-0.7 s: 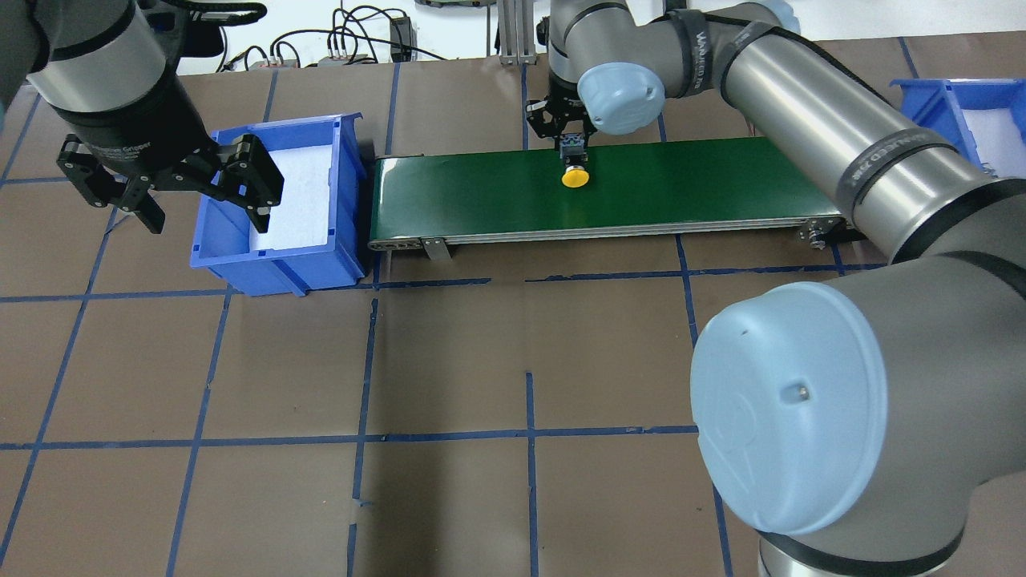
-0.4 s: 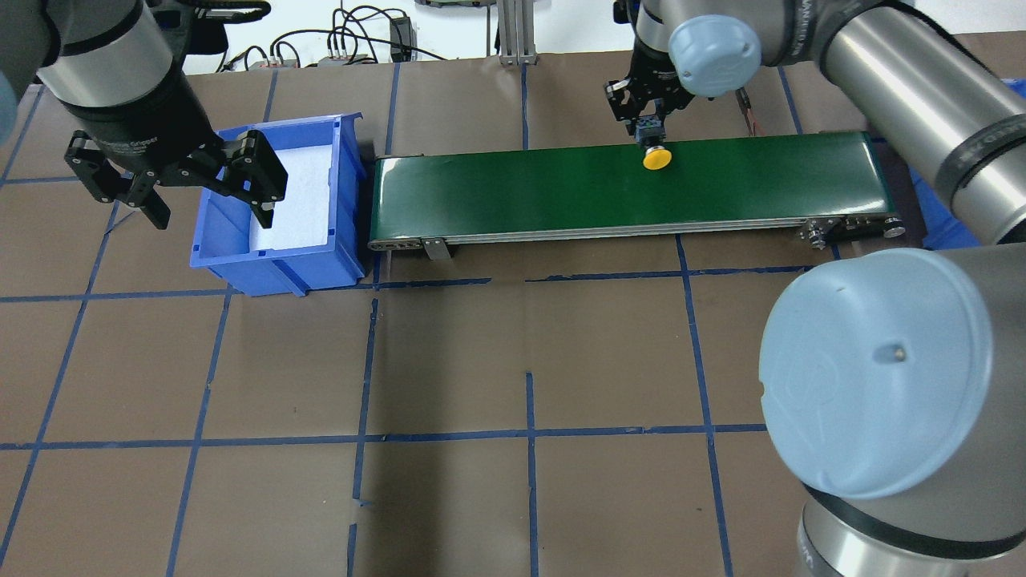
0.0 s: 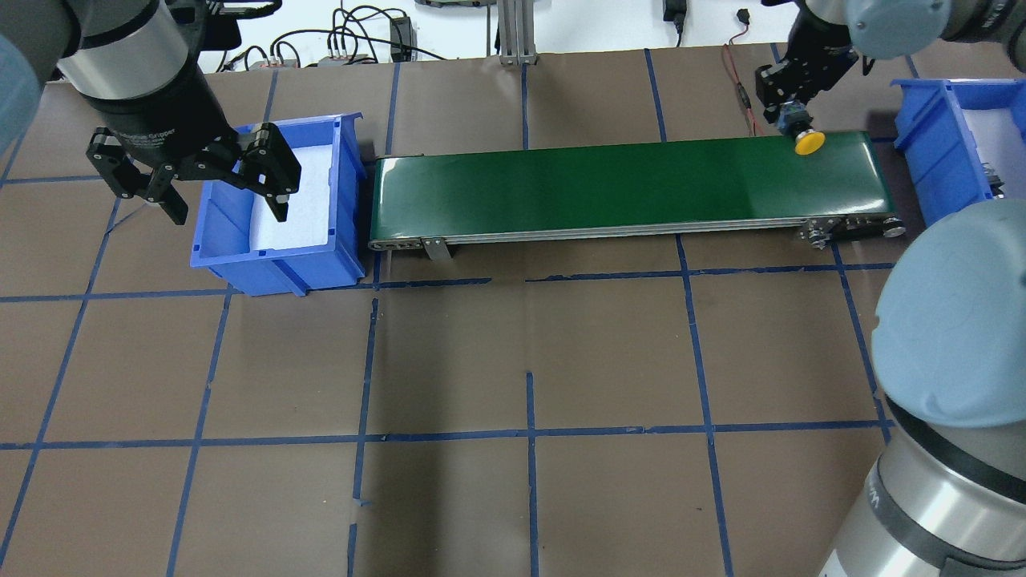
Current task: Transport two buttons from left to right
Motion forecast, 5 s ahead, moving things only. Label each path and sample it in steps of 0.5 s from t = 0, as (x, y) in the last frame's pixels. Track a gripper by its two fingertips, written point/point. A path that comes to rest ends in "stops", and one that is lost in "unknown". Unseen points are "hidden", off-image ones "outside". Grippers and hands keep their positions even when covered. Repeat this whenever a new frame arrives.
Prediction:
yellow push button: (802, 131) (961, 123) hidden (1007, 114) (993, 116) (987, 121) (991, 126) (989, 133) (983, 139) stops
robot's right gripper: (769, 118)/(793, 112) (919, 108)/(942, 99) (1023, 101)/outside (1001, 103)/(1023, 93) (954, 103)/(974, 93) (948, 106)/(968, 96) (959, 113)/(979, 104) (957, 120)/(977, 112) (953, 124)/(976, 114) (970, 113)/(994, 103) (998, 78)/outside

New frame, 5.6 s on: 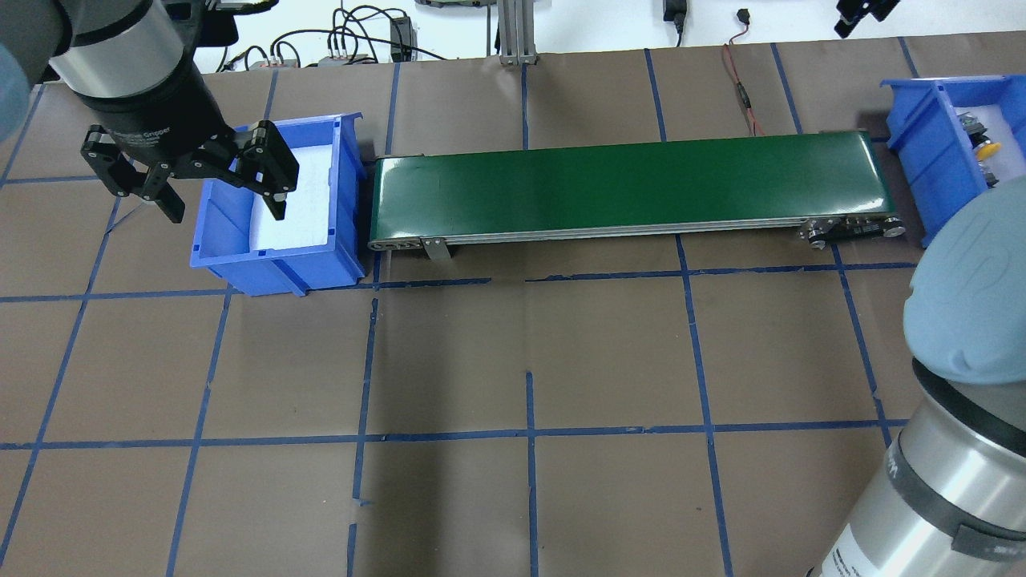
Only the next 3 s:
robot's right gripper: (845, 32)/(880, 16) (728, 47)/(776, 31) (699, 86)/(758, 74) (719, 147)/(787, 136) (723, 177)/(795, 167) (721, 178)/(800, 171) (720, 176)/(803, 174)

